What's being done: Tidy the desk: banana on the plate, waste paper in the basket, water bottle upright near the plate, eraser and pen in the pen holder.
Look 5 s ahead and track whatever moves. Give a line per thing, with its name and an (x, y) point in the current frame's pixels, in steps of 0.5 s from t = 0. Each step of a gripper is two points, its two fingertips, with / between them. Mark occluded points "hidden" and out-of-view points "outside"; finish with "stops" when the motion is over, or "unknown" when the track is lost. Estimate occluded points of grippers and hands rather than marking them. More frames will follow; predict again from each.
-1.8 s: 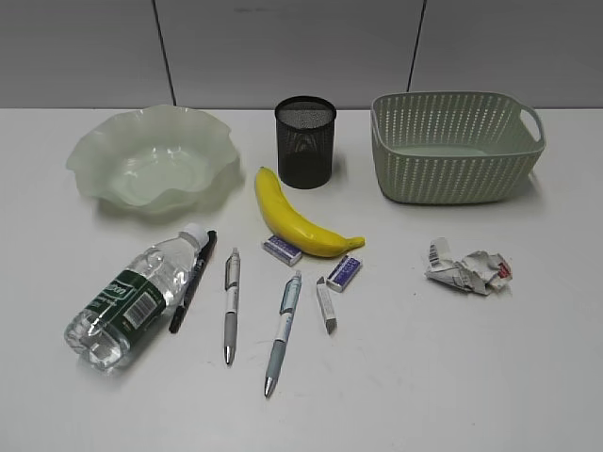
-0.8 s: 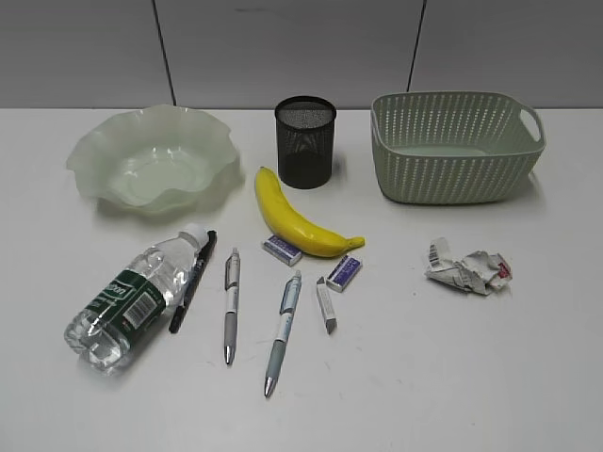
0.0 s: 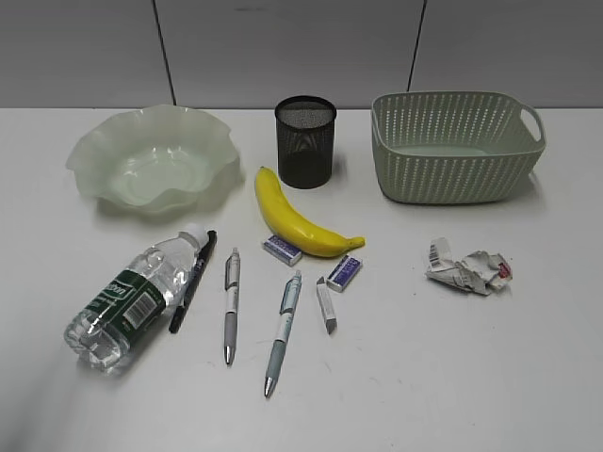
yellow banana: (298, 224) (298, 224) (298, 224) (298, 224) (299, 226) (302, 226) (276, 184) (224, 139) (194, 149) (164, 160) (160, 161)
eraser with blue sleeve: (282, 250) (282, 250) (282, 250) (282, 250) (276, 254) (263, 261) stops
eraser with blue sleeve: (344, 272) (344, 272) (344, 272) (344, 272) (346, 276) (351, 285) stops
robot's left gripper: outside (117, 118)/(137, 110) (259, 164)/(290, 152) (258, 198)/(291, 188) (261, 216)/(293, 206) (277, 216)/(299, 207) (262, 179)/(287, 170) (137, 83)/(166, 79) (116, 126)/(144, 113) (79, 77)/(125, 62) outside

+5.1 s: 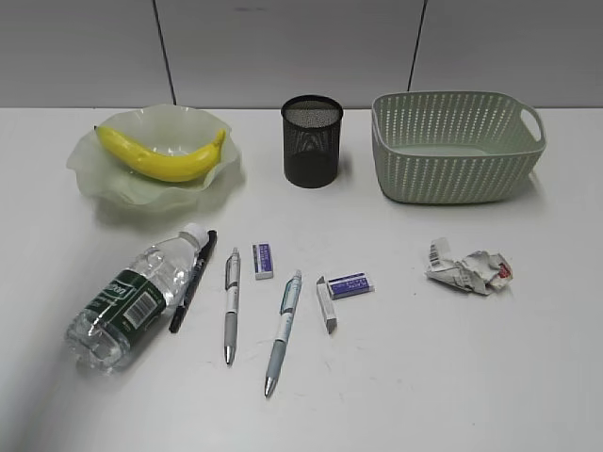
crumpled paper: (468, 269) (468, 269) (468, 269) (468, 269) (469, 270) (471, 261) (467, 189) (445, 79) hidden hidden hidden
robot's right gripper: outside outside outside outside (472, 245)/(509, 218) (450, 289)/(473, 273) (456, 175)/(460, 172) (425, 103)/(439, 95) (437, 102)/(479, 86) (600, 151)/outside outside

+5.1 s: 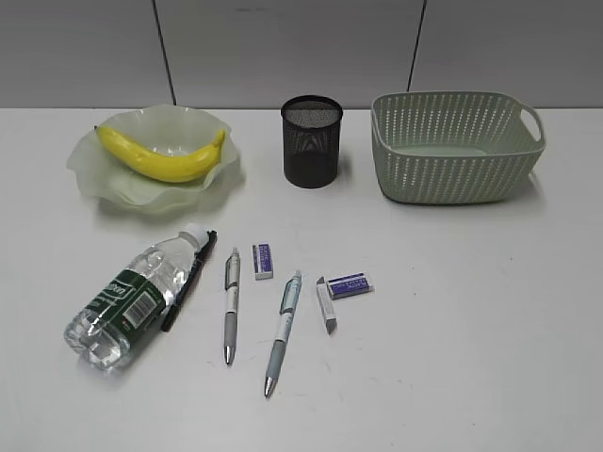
water bottle with green label: (134, 299) (134, 299) (134, 299) (134, 299) (135, 297) (128, 269) (114, 230) (122, 241) (125, 247) stops
robot's left gripper: outside outside (88, 228)/(137, 235) (137, 246)/(179, 263) (148, 267)/(181, 281) (145, 230)/(181, 242) (99, 189)/(139, 200) (103, 199)/(142, 210) (111, 211)/(149, 224) (85, 164)/(138, 182) outside

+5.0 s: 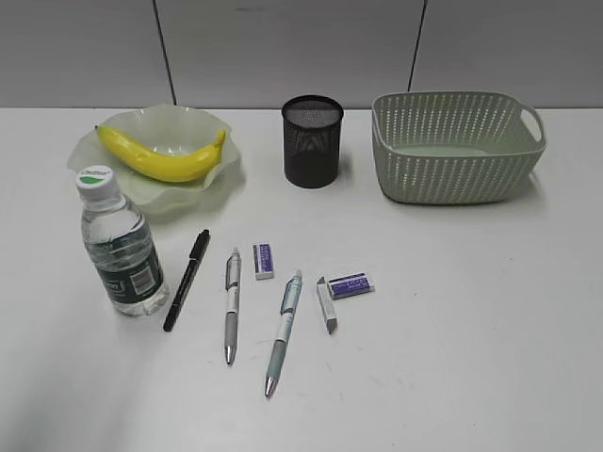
light blue pen: (283, 333) (283, 333) (283, 333) (283, 333) (283, 333) (289, 222) (298, 75) (303, 57) (302, 78) (301, 109) (301, 123)
robot's right gripper: outside outside (512, 244)/(544, 229) (279, 257)/(320, 253) (262, 336)/(297, 331) (285, 320)/(295, 319) (298, 85)/(308, 82) (310, 33)/(319, 31) (302, 73)/(321, 68) (346, 37)/(384, 27) (501, 52)/(546, 36)

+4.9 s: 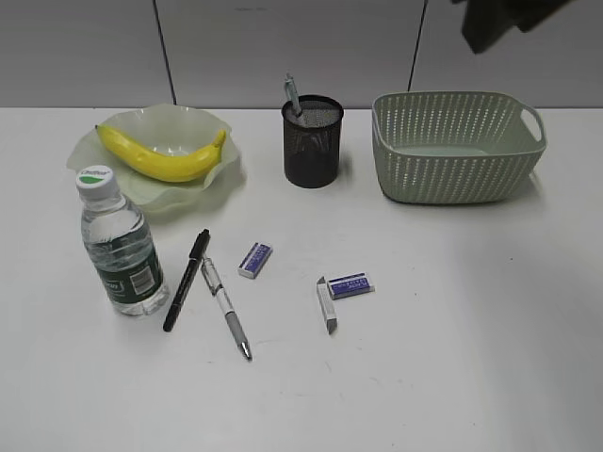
robot's left gripper: outside outside outside outside (40, 288)/(84, 289) (118, 291)/(163, 292) (178, 260)/(219, 263) (223, 210)/(260, 221) (200, 195)/(235, 205) (174, 218)/(208, 228) (188, 238)/(220, 247)
robot's right gripper: (469, 36)/(513, 19) outside outside stops

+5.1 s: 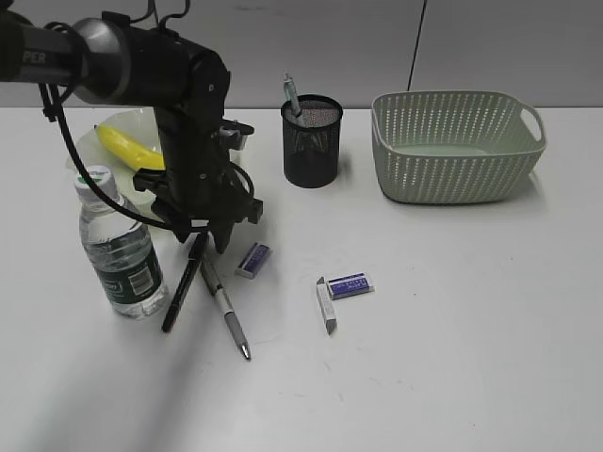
black marker pen: (187, 280) (182, 281) (205, 249) (259, 112) (286, 86) (304, 96) (312, 110) (306, 131) stops
robot's left gripper: (188, 238)/(221, 246) (197, 246)/(211, 250) (217, 222)/(225, 224) (257, 78)/(266, 77) outside (310, 40)/(319, 38) outside outside outside stops
robot's right gripper: outside outside outside outside outside outside outside outside outside outside (328, 205)/(358, 190)

